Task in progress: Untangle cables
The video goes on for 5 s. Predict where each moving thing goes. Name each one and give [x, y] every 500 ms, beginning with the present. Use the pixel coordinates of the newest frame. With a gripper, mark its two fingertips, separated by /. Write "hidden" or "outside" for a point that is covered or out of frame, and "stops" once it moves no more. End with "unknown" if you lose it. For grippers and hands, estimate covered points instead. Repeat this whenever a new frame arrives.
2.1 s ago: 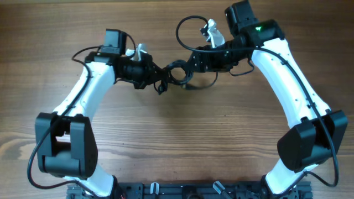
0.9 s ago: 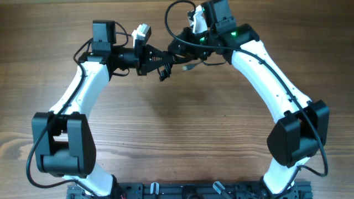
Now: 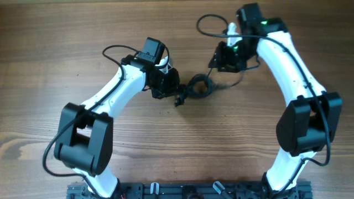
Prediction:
tangled black cables: [199, 88] [187, 84] [175, 81] [169, 79] [170, 79] [172, 78] [169, 80] [168, 80] [167, 79] [170, 79] [173, 79]
robot's left gripper: [182, 91]/[182, 91] [164, 87]/[164, 87] [161, 97]/[162, 97] [162, 97]/[162, 97] [162, 98]/[162, 97] [170, 95]/[170, 95] [163, 101]/[163, 101] stops
robot's right gripper: [209, 66]/[217, 69] [189, 70]/[201, 73] [174, 83]/[183, 85] [168, 91]/[174, 91] [169, 92]/[170, 92] [179, 85]/[179, 85] [175, 79]/[181, 81] [176, 86]/[184, 88] [171, 94]/[174, 95] [173, 82]/[173, 83] [186, 72]/[190, 74]

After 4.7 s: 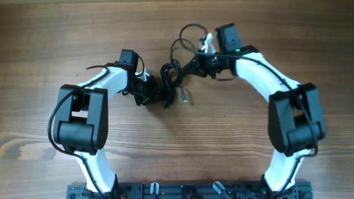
tangled black cables: [173, 78] [173, 80] [171, 85] [173, 80] [174, 81] [181, 79] [182, 80] [181, 80] [179, 81] [181, 66] [182, 54]
robot's left gripper: [163, 100]/[165, 98] [163, 98]/[164, 98] [164, 85]/[164, 85] [167, 79]/[167, 79] [168, 76]/[168, 76] [163, 71]/[163, 71] [161, 102]/[171, 86] [136, 95]/[149, 86] [165, 96]/[171, 91] [182, 63]/[182, 63] [174, 57]/[174, 57]
robot's right gripper: [184, 70]/[184, 70] [169, 83]/[174, 85] [168, 89]/[171, 90] [168, 79]/[173, 81] [166, 82]/[168, 83] [183, 77]/[183, 77] [193, 73]/[193, 73] [193, 74]/[194, 74] [192, 75]/[193, 75] [186, 76]/[187, 76] [177, 61]/[183, 66]

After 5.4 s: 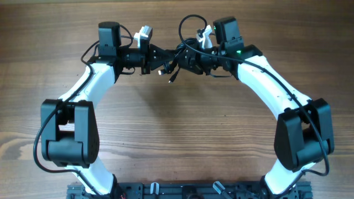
tangled black cables: [180, 56] [178, 58] [177, 72] [182, 84] [187, 86] [189, 86] [185, 91] [183, 85] [187, 78] [188, 75] [187, 73]
robot's left gripper: [174, 57]/[174, 57] [173, 57]/[173, 57] [165, 68]/[165, 68] [165, 96]/[176, 87] [153, 98]/[164, 91] [161, 99]/[170, 94] [157, 113]/[165, 109] [170, 97]/[170, 97] [178, 83]/[178, 83] [174, 75]/[174, 75] [169, 73]/[169, 73]
robot's right gripper: [174, 60]/[179, 64] [171, 64]/[172, 65] [197, 60]/[197, 60] [204, 70]/[205, 70] [206, 71]/[207, 71] [205, 72]/[207, 73] [204, 73]/[206, 74] [182, 85]/[184, 85] [175, 83]/[182, 85] [185, 69]/[190, 72] [193, 64]/[199, 69]

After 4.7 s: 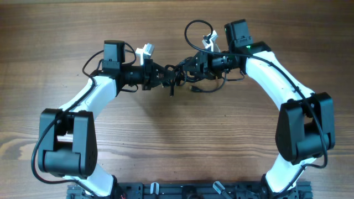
tangled black cables: [188, 73] [187, 74] [185, 75] [200, 86] [207, 92] [202, 92] [200, 94] [211, 79] [190, 95] stops
robot's left gripper: [174, 75]/[174, 75] [169, 71]/[169, 71] [171, 72]/[171, 72] [170, 91]/[170, 91] [163, 93]/[168, 90] [193, 84]/[199, 76] [198, 85]/[198, 84] [186, 91]/[186, 91] [154, 105]/[156, 103] [155, 61]/[167, 62] [179, 77]/[186, 81]
robot's right gripper: [184, 68]/[190, 72] [177, 75]/[184, 79] [172, 78]/[172, 78] [193, 89]/[194, 89] [222, 86]/[222, 86] [206, 88]/[207, 88] [200, 88]/[201, 89] [215, 70]/[215, 71] [231, 75]/[233, 76] [230, 68]/[237, 71] [229, 68]/[237, 71]

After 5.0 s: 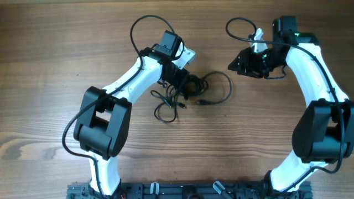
tangled black cables: [189, 93] [188, 92] [188, 93] [191, 95] [195, 95] [196, 89] [193, 92] [194, 94] [199, 92] [203, 89] [199, 92]
robot's left gripper: [179, 77]/[186, 81] [179, 82]/[184, 84] [181, 84]/[184, 83] [185, 85]/[187, 85] [192, 74]/[194, 73] [190, 84]/[192, 84] [179, 74]/[190, 77] [187, 73]/[195, 83] [193, 83]/[193, 84] [197, 76]/[197, 76] [169, 75]/[176, 75]
robot's right gripper: [229, 68]/[237, 71] [205, 71]/[216, 74] [200, 84]/[209, 88] [200, 90]/[208, 93] [204, 93]/[204, 93] [207, 86]/[208, 86] [204, 91]/[204, 91] [204, 91]/[204, 91] [206, 90]/[207, 91] [212, 85]/[212, 85] [217, 76]/[221, 78]

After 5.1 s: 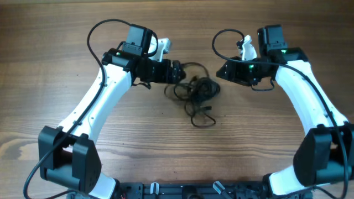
tangled black cables: [198, 92] [198, 93] [198, 93] [201, 93] [204, 97] [205, 90] [202, 87] [199, 85] [178, 88] [165, 90] [169, 88]
robot's left gripper: [165, 75]/[184, 76] [196, 76]/[213, 80] [194, 82]/[201, 85] [200, 83]/[203, 85] [205, 89]/[205, 89] [204, 74]/[204, 74] [205, 76]/[205, 76] [195, 77]/[195, 77] [144, 84]/[165, 84] [150, 68]/[160, 66] [165, 81]/[167, 81]
robot's right gripper: [217, 74]/[228, 78] [235, 70]/[247, 76] [235, 68]/[248, 75] [235, 69]/[248, 76] [233, 70]/[246, 76] [211, 73]/[224, 74] [214, 77]/[224, 79] [218, 73]/[225, 77] [217, 72]/[228, 76] [218, 70]/[231, 74] [219, 70]/[232, 74]

